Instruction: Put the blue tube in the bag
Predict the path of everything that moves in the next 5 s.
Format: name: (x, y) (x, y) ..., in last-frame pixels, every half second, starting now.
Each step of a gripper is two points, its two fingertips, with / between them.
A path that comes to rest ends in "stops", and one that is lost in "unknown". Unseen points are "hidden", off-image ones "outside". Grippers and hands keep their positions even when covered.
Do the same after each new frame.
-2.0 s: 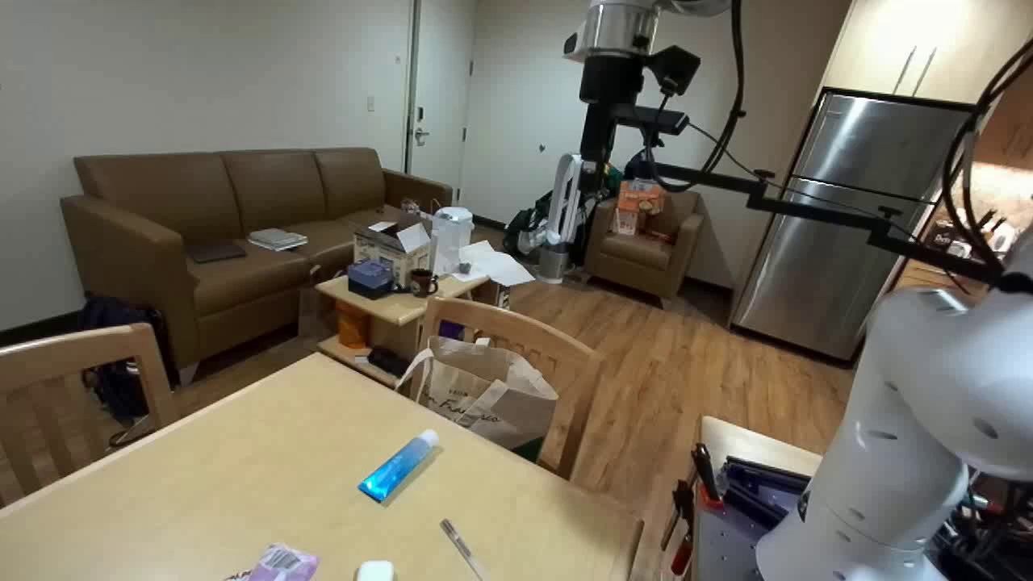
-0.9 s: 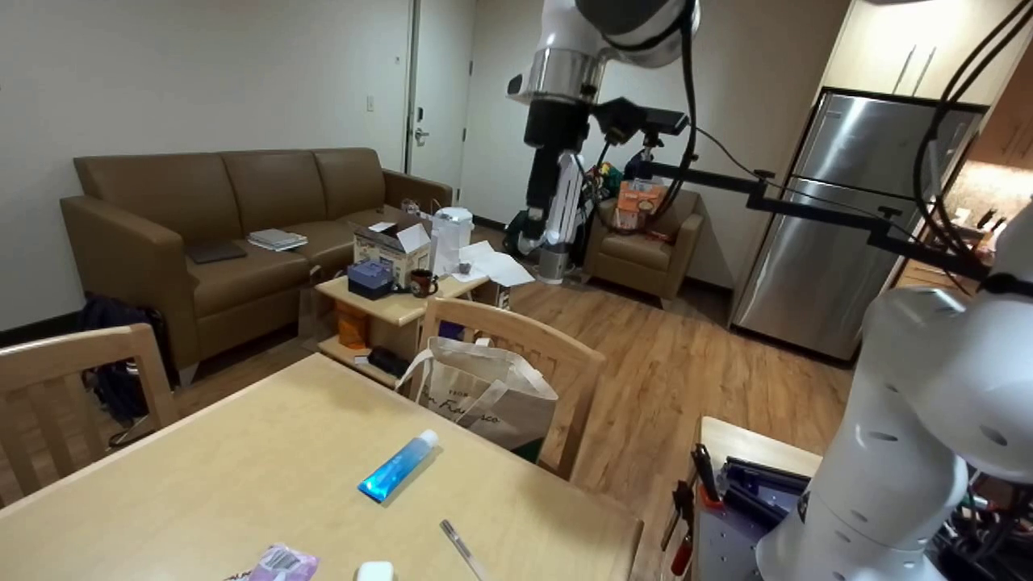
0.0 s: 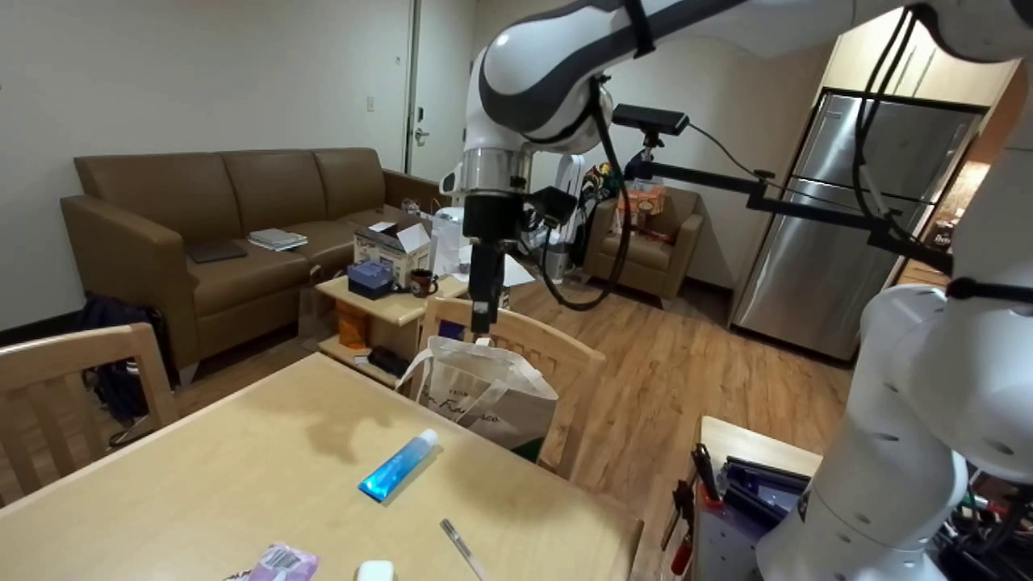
gripper: (491, 324)/(482, 333) (453, 333)/(451, 356) (434, 344)/(443, 368) (396, 369)/(416, 394) (340, 389)/(374, 418) (334, 410)/(378, 433) (336, 437)/(385, 454) (347, 447)/(390, 464) (346, 445)/(388, 462) (355, 453)/(397, 467) (342, 455)/(384, 472)

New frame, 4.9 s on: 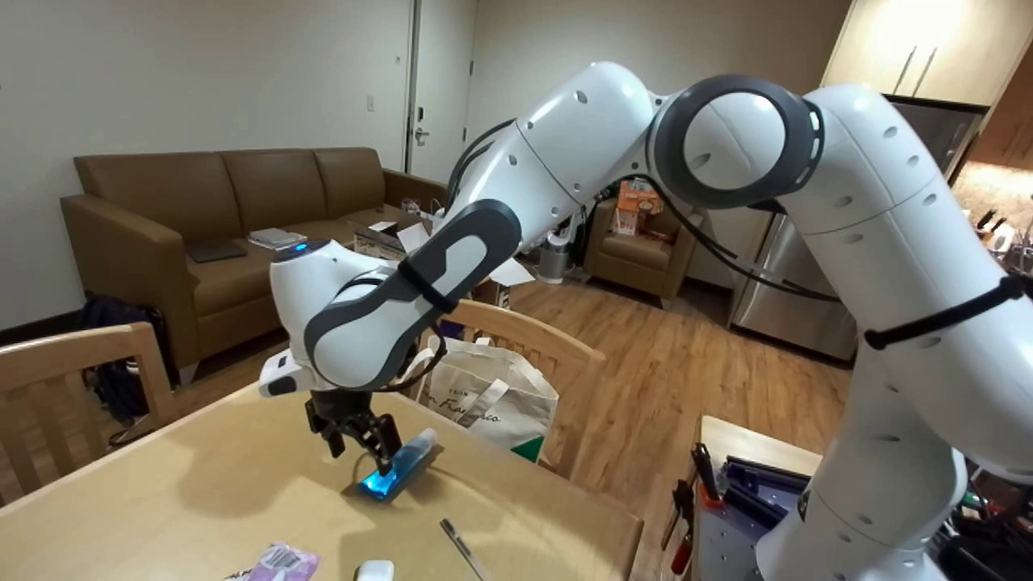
gripper: (342, 454)/(385, 471) (341, 457)/(385, 473) (345, 458)/(388, 472) (358, 484)/(396, 503) (369, 483)/(403, 505) (374, 497)/(393, 509) (380, 503)/(383, 505) (365, 497)/(388, 504) (344, 488)/(397, 485) (375, 472)/(427, 457) (349, 494)/(404, 483)

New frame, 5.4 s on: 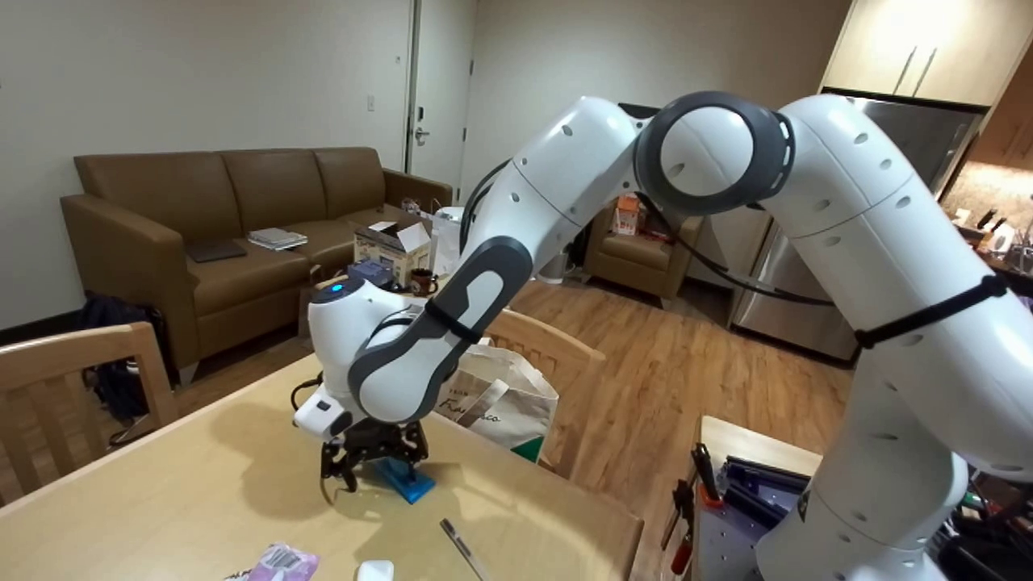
blue tube with white cap: (394, 473) (394, 473) (394, 473) (394, 473) (394, 473) (394, 473) (394, 473) (394, 473) (395, 470) (398, 458) (403, 440)
gripper: (357, 488)/(411, 477) (372, 456)/(424, 446) (382, 447)/(434, 433) (337, 465)/(394, 454) (336, 474)/(392, 457) (339, 484)/(394, 462) (378, 484)/(423, 449) (373, 496)/(420, 464) (387, 499)/(424, 478) (400, 491)/(413, 485) (411, 459)/(412, 459)

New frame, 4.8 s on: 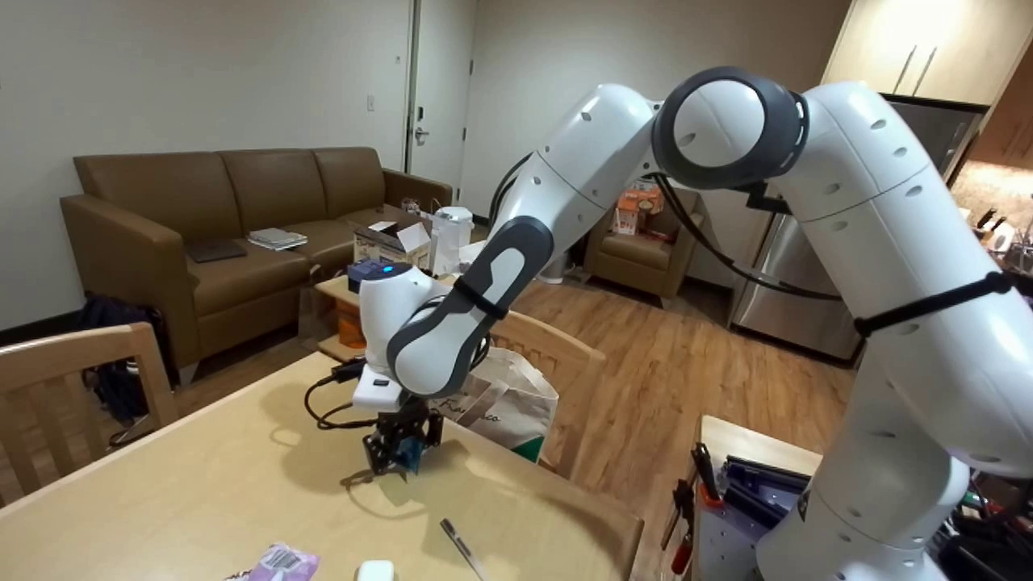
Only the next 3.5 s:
blue tube with white cap: (400, 450) (408, 425) (436, 393) (480, 353) (484, 352) (469, 349) hidden hidden
gripper: (408, 472)/(410, 471) (413, 446)/(413, 446) (444, 416)/(444, 416) (485, 373)/(485, 373) (480, 375)/(480, 375) (459, 368)/(465, 370) (451, 349)/(476, 359) (450, 332)/(488, 339)

